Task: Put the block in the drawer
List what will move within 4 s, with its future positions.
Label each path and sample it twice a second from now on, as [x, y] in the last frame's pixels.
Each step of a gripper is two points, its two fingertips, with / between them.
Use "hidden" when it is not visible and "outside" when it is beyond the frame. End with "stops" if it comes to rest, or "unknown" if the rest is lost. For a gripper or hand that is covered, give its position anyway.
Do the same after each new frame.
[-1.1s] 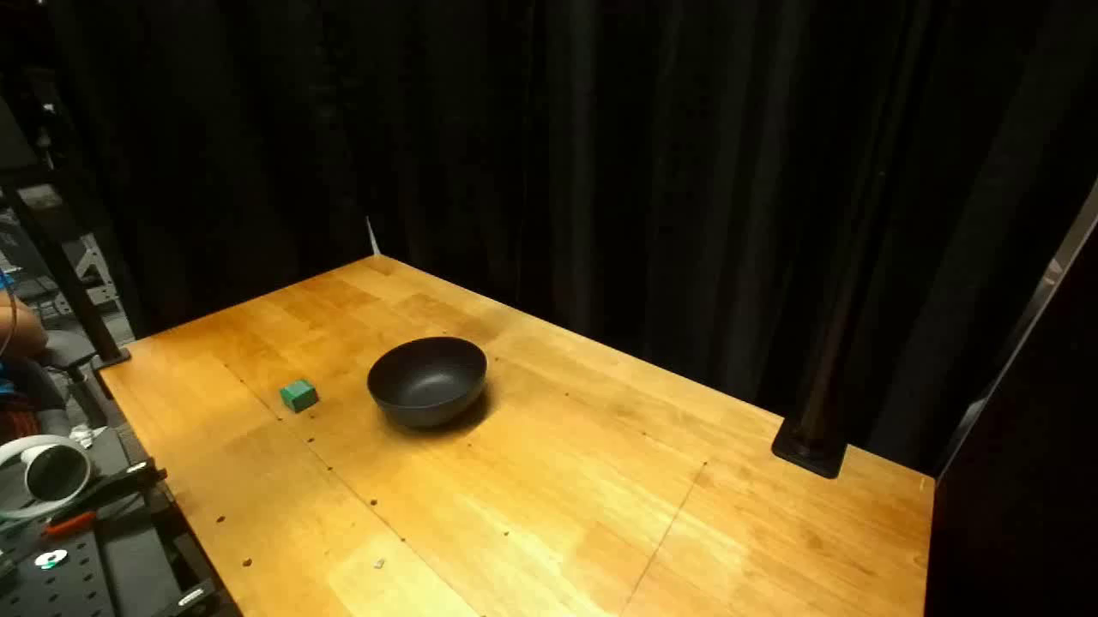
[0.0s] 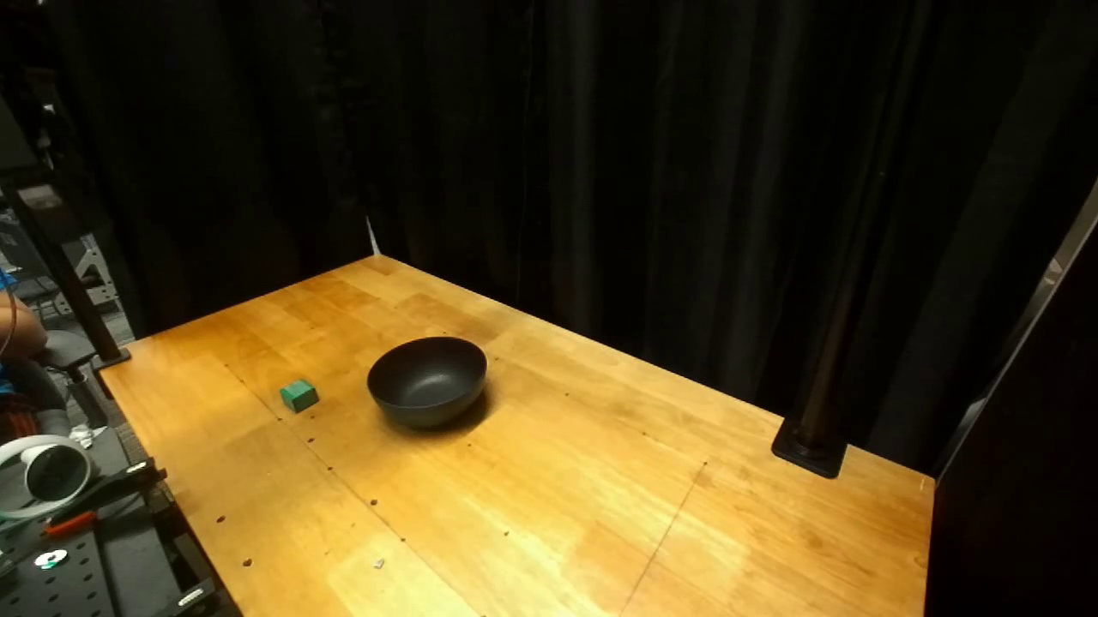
green block: [299, 396] [299, 396] [299, 396] [299, 396] [299, 396] [298, 396] [299, 384] [315, 342] [362, 297]
gripper: [76, 235]/[102, 228] [148, 279]/[148, 268] [228, 333]/[210, 318] [287, 366]/[265, 349] [311, 390]/[289, 369] [314, 407]/[297, 387] [308, 404]/[299, 391] [325, 344]/[321, 335] [380, 303]/[381, 295]

